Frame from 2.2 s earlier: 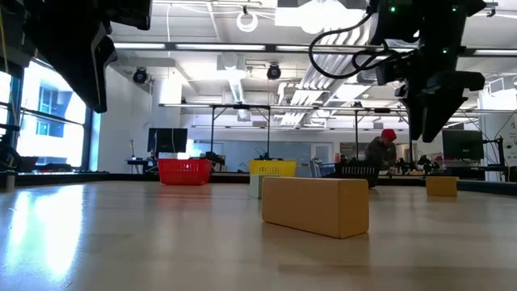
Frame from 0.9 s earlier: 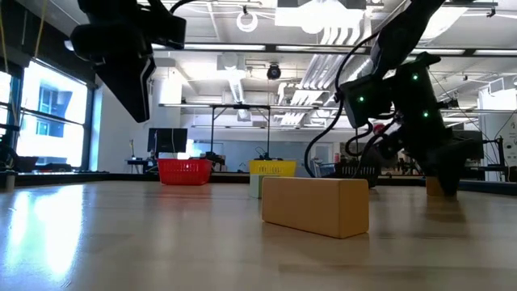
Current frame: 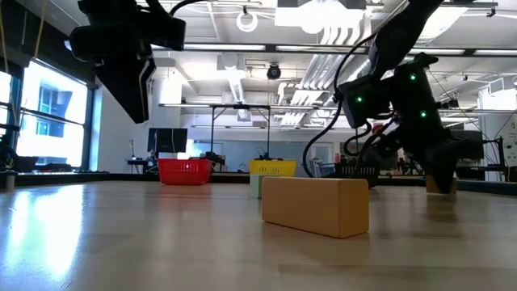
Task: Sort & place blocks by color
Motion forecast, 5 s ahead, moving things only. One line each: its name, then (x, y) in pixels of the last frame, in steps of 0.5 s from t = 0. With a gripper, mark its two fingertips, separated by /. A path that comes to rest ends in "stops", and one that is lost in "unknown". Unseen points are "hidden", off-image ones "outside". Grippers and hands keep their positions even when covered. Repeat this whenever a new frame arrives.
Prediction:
small orange block: (441, 185) (432, 179) (382, 161) (330, 140) (288, 116) (259, 96) (253, 72) (263, 44) (269, 26) (269, 17) (268, 9)
robot's left gripper: (151, 122)/(149, 126) (148, 123)/(143, 129) (149, 123)/(146, 130) (158, 129)/(156, 135) (171, 137)/(169, 139) (183, 135)/(186, 135) (219, 117)/(222, 117) (252, 86)/(256, 85) (262, 40)/(271, 42) (262, 14)/(273, 15) (264, 6)/(276, 5)
robot's right gripper: (447, 191)/(444, 189) (436, 186)/(434, 184) (379, 170)/(378, 169) (321, 144)/(321, 145) (279, 116)/(280, 117) (248, 90)/(250, 91) (247, 68)/(249, 70) (257, 38)/(259, 41) (272, 10)/(274, 13) outside outside

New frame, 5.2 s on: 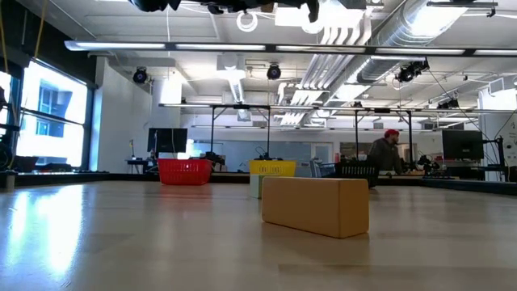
small orange block: (267, 6) hidden hidden hidden hidden hidden (247, 63) (220, 99) (202, 125) (198, 148) hidden
robot's left gripper: outside (259, 3)/(271, 4) (261, 0)/(272, 1) (263, 2)/(270, 3) (261, 8)/(268, 9) (258, 21)/(265, 23) (240, 67)/(245, 70) (208, 104)/(213, 108) (194, 124)/(199, 127) (188, 150)/(193, 154) (187, 152)/(192, 156)
robot's right gripper: outside outside outside outside outside/(263, 2) outside/(270, 8) (267, 26)/(275, 35) (279, 56)/(286, 64) (273, 92)/(281, 97) (268, 120)/(276, 123) (264, 140)/(268, 140)

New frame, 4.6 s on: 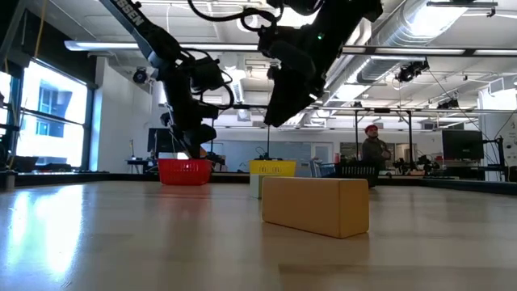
pale green block: (262, 187) (262, 187) (262, 187) (262, 187) (262, 187) (262, 187) (262, 187) (283, 158) (305, 129) (341, 131) (349, 149)
robot's left gripper: (189, 151)/(193, 155) (187, 152)/(193, 157) (185, 153)/(193, 159) (187, 135)/(195, 138) (175, 118)/(179, 117) (150, 110)/(151, 107) (122, 104)/(121, 100) (86, 95)/(87, 86) (23, 80)/(31, 66) outside outside
robot's right gripper: (267, 123)/(273, 125) (265, 145)/(267, 144) (260, 143)/(254, 142) (258, 142)/(251, 141) (262, 175)/(255, 171) (262, 191)/(256, 185) (264, 194)/(261, 190) (283, 165)/(282, 161) (304, 135)/(306, 132) (342, 136)/(345, 135) (345, 146)/(350, 146)

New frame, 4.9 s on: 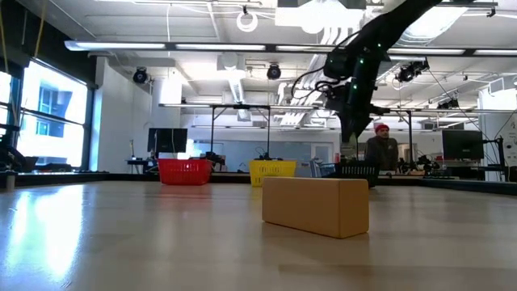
pale green block: (349, 146) (350, 159) hidden hidden hidden hidden hidden hidden hidden hidden hidden
long flat grey-green block: hidden hidden hidden hidden hidden hidden (34, 132) (115, 117) (197, 108) (244, 95) (263, 97)
robot's left gripper: outside outside outside outside outside outside outside (127, 117)/(132, 118) (193, 115)/(197, 116) (243, 102)/(247, 101) (254, 94)/(258, 92)
robot's right gripper: (345, 142)/(350, 142) (345, 163)/(350, 162) (344, 163)/(351, 160) (338, 140)/(346, 138) (330, 99)/(338, 100) (325, 77)/(330, 79) (321, 67)/(325, 71) (325, 52)/(328, 62) (352, 53)/(357, 63) (380, 57)/(385, 65) (423, 91)/(427, 93)

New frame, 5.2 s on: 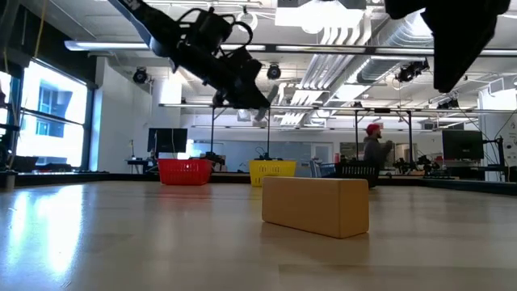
long flat grey-green block: (267, 103) (265, 125) (263, 147) hidden hidden hidden hidden hidden hidden hidden hidden
robot's left gripper: (259, 105)/(263, 103) (263, 133)/(268, 132) (262, 140)/(269, 138) (262, 138)/(272, 136) (276, 116)/(284, 111) (287, 80)/(294, 73) (293, 76)/(299, 70) (289, 88)/(293, 85) (302, 76)/(301, 77) (317, 40)/(320, 46) (326, 1)/(333, 9)
robot's right gripper: (439, 90)/(443, 92) (473, 79)/(481, 83) outside outside outside outside outside outside (499, 89)/(510, 91) (421, 26)/(426, 31) outside

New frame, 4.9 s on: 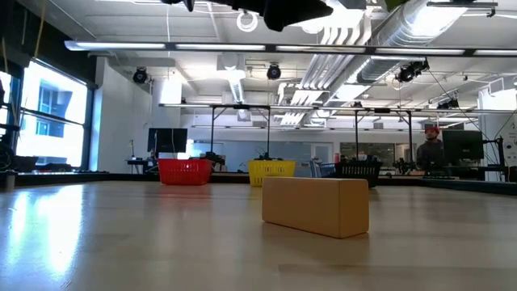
olive green block: (395, 2) hidden hidden hidden hidden (274, 67) (260, 90) (251, 106) (271, 90) (288, 73) (291, 68)
robot's left gripper: (324, 10)/(331, 17) outside outside outside (320, 0)/(324, 7) (279, 66)/(280, 74) (246, 105)/(247, 111) (243, 113)/(245, 117) (276, 100)/(276, 102) (298, 78)/(299, 80) (299, 76)/(301, 78)
robot's right gripper: outside/(394, 0) outside outside outside outside (327, 7)/(335, 20) (330, 40)/(338, 47) (321, 71)/(330, 72) (296, 57)/(299, 59) stops

